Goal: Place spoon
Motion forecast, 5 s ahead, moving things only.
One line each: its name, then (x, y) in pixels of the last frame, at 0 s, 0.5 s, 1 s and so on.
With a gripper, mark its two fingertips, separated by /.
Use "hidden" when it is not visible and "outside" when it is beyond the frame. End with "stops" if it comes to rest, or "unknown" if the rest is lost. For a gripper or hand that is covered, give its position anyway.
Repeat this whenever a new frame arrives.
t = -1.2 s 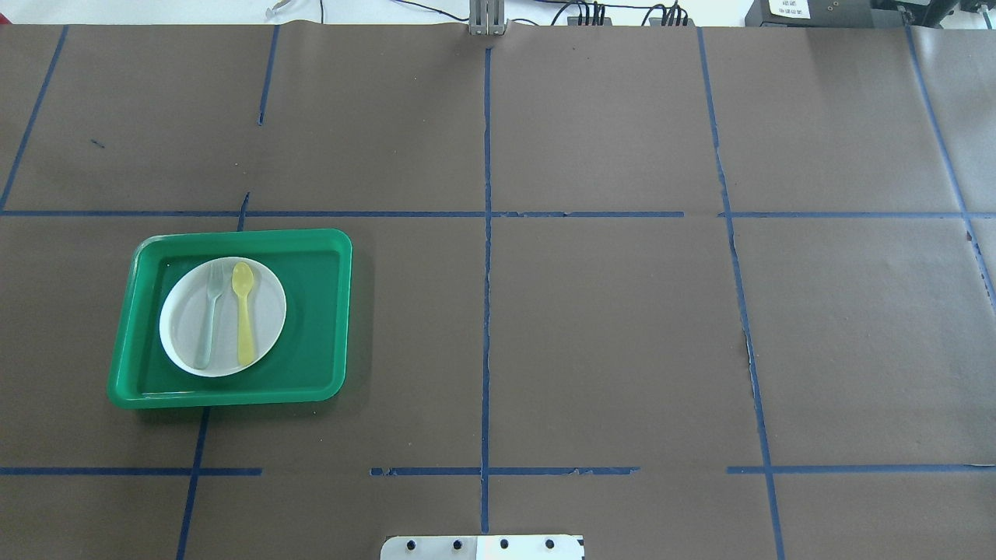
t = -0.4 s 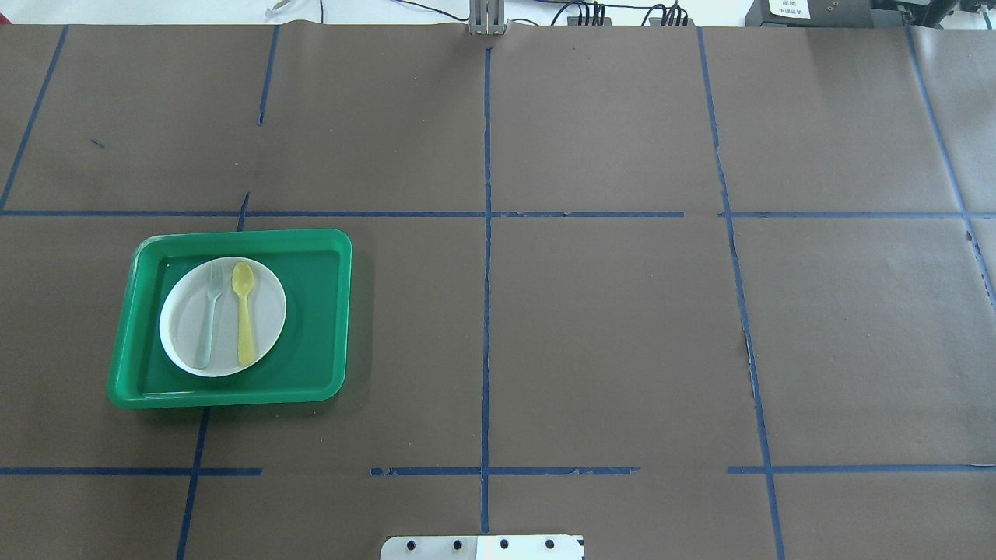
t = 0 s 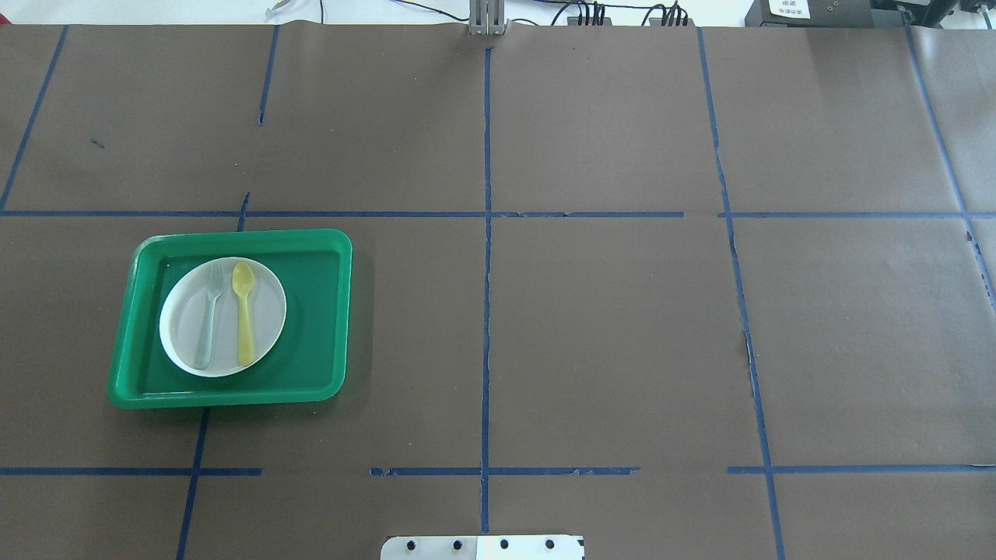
yellow plastic spoon: (244, 310) (244, 310) (244, 310) (244, 310) (244, 310) (244, 310) (244, 310) (254, 303) (271, 294) (294, 296) (314, 297)
robot's left gripper: outside (57, 233)/(120, 229) (189, 280)/(248, 269) (230, 303)/(268, 297) (230, 313)/(266, 307) (231, 316)/(263, 310) (237, 316)/(254, 313) (241, 314)/(251, 313) (273, 295)/(283, 294) (289, 295)/(319, 292) (257, 282)/(315, 275)

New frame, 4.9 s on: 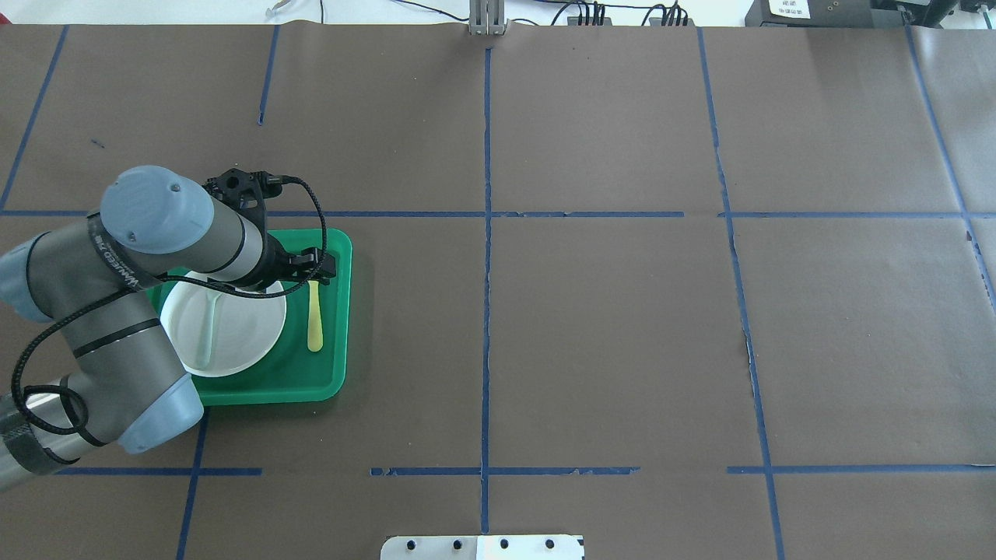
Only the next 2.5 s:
robot's left gripper: (262, 285)/(320, 278) (104, 235)/(165, 243) outside outside outside outside

